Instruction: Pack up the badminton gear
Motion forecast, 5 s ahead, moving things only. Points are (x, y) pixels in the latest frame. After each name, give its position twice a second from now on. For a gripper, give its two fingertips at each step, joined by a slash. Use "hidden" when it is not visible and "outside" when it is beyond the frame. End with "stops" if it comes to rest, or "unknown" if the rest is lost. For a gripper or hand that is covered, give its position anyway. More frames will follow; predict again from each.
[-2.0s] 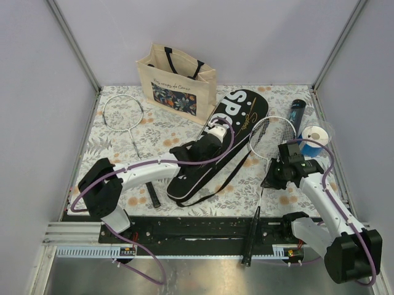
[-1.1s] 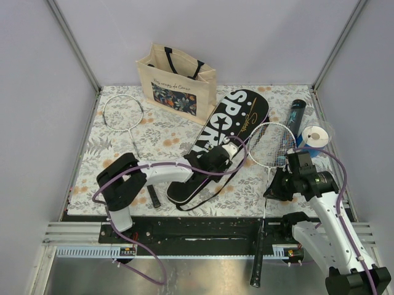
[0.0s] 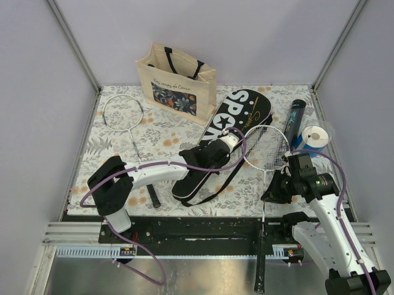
white badminton racket: (264, 201) (264, 201) (264, 201) (265, 202) (266, 204) (265, 203) (258, 198) (250, 189) (239, 172) (233, 164) (233, 164)
robot's left gripper: (218, 162)/(218, 162) (217, 168)/(218, 168) (216, 170)/(217, 171) (216, 171)/(216, 171) (216, 162)/(216, 162) (216, 161)/(216, 161) (217, 162)/(217, 162) (220, 165)/(220, 165) (218, 168)/(218, 168) (209, 171)/(214, 175) (203, 171)/(211, 177)
robot's right gripper: (262, 198)/(263, 199) (262, 198)/(263, 199) (262, 198)/(263, 199) (262, 198)/(263, 198) (265, 201)/(266, 202) (263, 200)/(264, 201) (258, 196)/(259, 196) (249, 188)/(250, 188) (236, 171)/(236, 171) (230, 164)/(231, 165) (230, 165)/(231, 165)

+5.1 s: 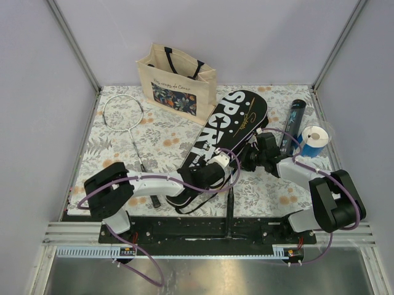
white badminton racket: (233, 164) (228, 156) hidden hidden hidden hidden hidden hidden hidden hidden hidden
robot's left gripper: (205, 174)/(207, 175) (210, 177)/(210, 177) (213, 179)/(213, 179) (211, 177)/(215, 179) (194, 163)/(207, 166) (145, 157)/(158, 152) (138, 175)/(149, 169) (146, 176)/(149, 174) (148, 179)/(152, 176) (151, 181)/(154, 178) (152, 180)/(155, 177)
robot's right gripper: (230, 165)/(231, 165) (226, 156)/(226, 156) (218, 147)/(219, 148) (216, 143)/(219, 147) (228, 151)/(233, 156) (238, 154)/(245, 158) (238, 154)/(244, 157) (217, 155)/(223, 158) (170, 157)/(178, 159) (145, 166)/(152, 166) (145, 169)/(150, 169)

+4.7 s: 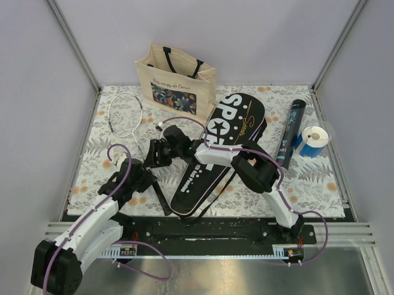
black SPORT racket cover: (222, 147) (222, 147) (222, 147) (222, 147) (222, 147) (222, 147) (222, 147) (222, 147) (229, 142) (229, 139) (230, 137)
white badminton racket: (139, 149) (138, 150) (137, 132) (168, 99) (219, 102) (244, 126) (257, 141) (262, 149) (266, 159) (261, 167) (256, 173)
robot's left gripper: (152, 181)/(155, 178) (150, 181)/(156, 176) (146, 166)/(159, 160) (137, 152)/(151, 149) (155, 154)/(169, 153) (194, 171)/(207, 179) (203, 177)/(214, 188) (208, 178)/(213, 184) (221, 167)/(221, 167) (218, 159)/(219, 159) (221, 160)/(221, 160)
robot's right gripper: (144, 166)/(151, 167) (147, 170)/(147, 170) (149, 156)/(149, 156) (174, 130)/(174, 130) (225, 132)/(225, 132) (240, 155)/(240, 155) (252, 163)/(252, 163) (255, 171)/(255, 171) (261, 176)/(261, 176) (258, 183)/(258, 183) (254, 187)/(254, 187)

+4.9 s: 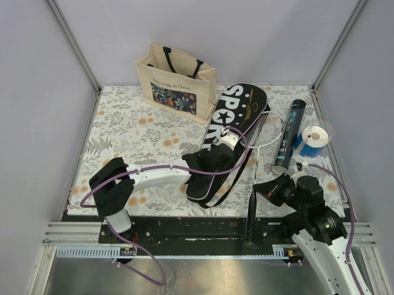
black SPORT racket cover: (230, 137) (231, 137) (232, 139) (233, 143) (233, 145) (234, 145) (233, 145) (231, 146) stops
white badminton racket: (256, 173) (253, 173) (249, 174) (245, 169) (242, 165) hidden hidden hidden hidden hidden hidden
robot's left gripper: (221, 160)/(221, 160) (223, 161)/(223, 161) (226, 164)/(226, 164) (231, 165)/(231, 165) (230, 171)/(230, 171) (231, 170)/(231, 170) (231, 171)/(231, 171) (227, 171)/(229, 172) (219, 170)/(227, 173) (194, 158)/(212, 163) (177, 156)/(196, 159)
robot's right gripper: (254, 187)/(254, 187) (251, 188)/(251, 188) (247, 190)/(247, 190) (242, 186)/(242, 186) (238, 172)/(238, 172) (233, 159)/(233, 159) (227, 159)/(227, 159) (227, 157)/(234, 162) (240, 151)/(254, 159) (241, 153)/(256, 161) (238, 147)/(250, 153)

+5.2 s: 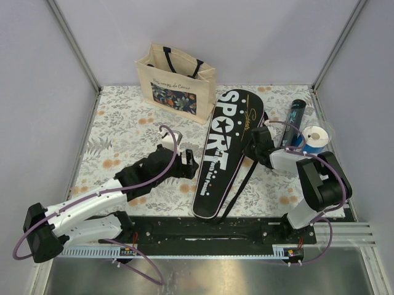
robot's left gripper: (179, 161)/(197, 165) (183, 183)/(198, 190) (193, 197)/(203, 214) (202, 209)/(210, 229) (207, 214)/(209, 217) (196, 204)/(197, 204) (188, 203)/(189, 204) stops
robot's right gripper: (242, 150)/(245, 152) (238, 148)/(238, 148) (240, 145)/(240, 145) (241, 144)/(241, 144) (241, 142)/(241, 142) (242, 133)/(250, 139) (255, 101)/(265, 103) (257, 91)/(266, 92) (255, 92)/(262, 91) (254, 97)/(262, 96) (257, 98)/(261, 98)

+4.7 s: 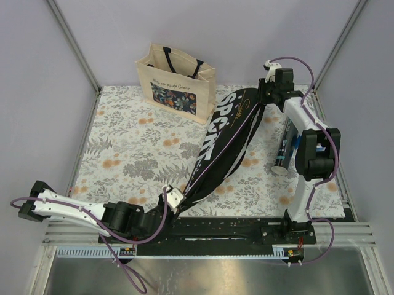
black SPORT racket cover: (224, 145) (224, 145) (225, 145) (225, 145) (226, 144) (228, 142) (233, 138) (235, 135) (237, 132) stops
robot's left gripper: (185, 203)/(186, 204) (185, 203)/(186, 204) (185, 203)/(186, 204) (185, 203)/(186, 204) (186, 202)/(187, 203) (192, 200)/(193, 201) (199, 198)/(200, 199) (202, 196)/(203, 197) (202, 196)/(203, 197) (203, 192)/(204, 193) (199, 185)/(210, 197)
robot's right gripper: (256, 98)/(261, 98) (256, 98)/(263, 97) (256, 99)/(261, 98) (260, 98)/(260, 98) (254, 108)/(254, 108) (244, 126)/(244, 126) (223, 151)/(223, 151) (207, 168)/(207, 168) (204, 176)/(204, 176) (200, 181)/(200, 181) (206, 177)/(206, 177)

